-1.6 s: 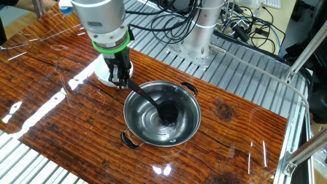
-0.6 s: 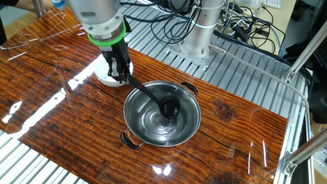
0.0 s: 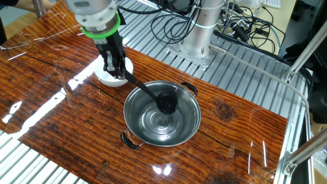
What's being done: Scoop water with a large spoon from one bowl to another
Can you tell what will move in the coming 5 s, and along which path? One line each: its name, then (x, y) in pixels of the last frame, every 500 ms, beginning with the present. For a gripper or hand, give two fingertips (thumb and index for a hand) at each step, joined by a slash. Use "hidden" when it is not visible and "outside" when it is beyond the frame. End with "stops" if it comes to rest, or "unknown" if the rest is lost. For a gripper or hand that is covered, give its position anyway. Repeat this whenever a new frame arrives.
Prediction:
black ladle with red accents: (144, 87) (145, 85) (146, 83) (147, 82) (147, 81) (148, 79) (147, 78) (145, 75) (140, 72) (132, 68) (128, 65)
robot gripper: (119, 79)/(124, 74) (122, 78)/(126, 73) (124, 77)/(128, 71) (126, 77)/(130, 72) (128, 78)/(132, 72) (130, 77)/(133, 71) (131, 77)/(134, 71) (130, 76)/(133, 70) (126, 73)/(129, 68) (118, 71)/(121, 65) (114, 68)/(117, 62)

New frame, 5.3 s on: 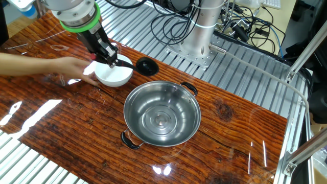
black ladle with red accents: (126, 64) (121, 61) (116, 58) (113, 58) (114, 58) (114, 58) (114, 58) (114, 58) (114, 58) (110, 60) (104, 63)
white bowl: (114, 71) (111, 75) (102, 91) stops
robot gripper: (113, 66)/(116, 61) (107, 63)/(110, 57) (103, 60)/(106, 55) (100, 60)/(103, 54) (101, 60)/(104, 54) (101, 60)/(105, 54) (102, 60)/(105, 54) (101, 60)/(104, 54) (101, 60)/(104, 54) (99, 62)/(102, 56) (91, 65)/(94, 59)
hand on the left: (93, 64)/(98, 84) (94, 72)/(100, 90) (85, 88)/(88, 107) (58, 77)/(60, 88) outside outside outside outside outside outside outside

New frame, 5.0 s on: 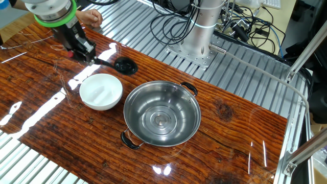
black ladle with red accents: (104, 63) (100, 65) (97, 67) (93, 70) (90, 73) (88, 75) (84, 78) (84, 80) (83, 81) stops
robot gripper: (91, 65)/(94, 59) (87, 67)/(90, 62) (84, 70)/(87, 64) (80, 72)/(83, 67) (76, 76)/(79, 70) (74, 78)/(77, 72) (69, 81)/(73, 75) (71, 83)/(74, 77) (72, 84)/(76, 79) (77, 86)/(80, 80) (80, 88)/(83, 82)

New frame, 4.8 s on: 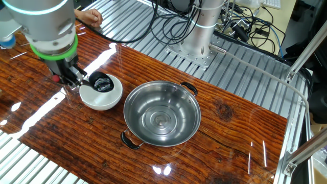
black ladle with red accents: (85, 82) (87, 83) (89, 84) (91, 85) (92, 86) (93, 86) (94, 85) (94, 83) (92, 82) (92, 81) (92, 79)
robot gripper: (78, 86)/(82, 81) (82, 90)/(85, 84) (86, 94)/(88, 88) (92, 95)/(94, 90) (96, 98)/(97, 92) (101, 101)/(101, 95) (104, 103)/(104, 97) (105, 104)/(104, 98) (103, 104)/(102, 98) (100, 103)/(99, 96) (99, 102)/(98, 96)

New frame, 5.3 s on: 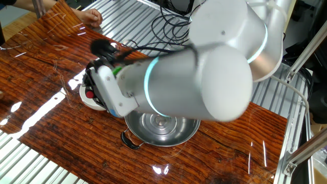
black ladle with red accents: (93, 80) (98, 82) (106, 85) (114, 88) (123, 93) (130, 98) (133, 103) (135, 105) (138, 109) (144, 118) (146, 117)
robot gripper: (100, 103)/(99, 97) (106, 104)/(105, 98) (102, 103)/(103, 97) (106, 102)/(108, 96) (111, 101)/(114, 94) (115, 102)/(118, 96) (118, 106)/(120, 100) (119, 108)/(122, 102) (120, 110)/(123, 102) (120, 112)/(124, 101) (118, 108)/(124, 101)

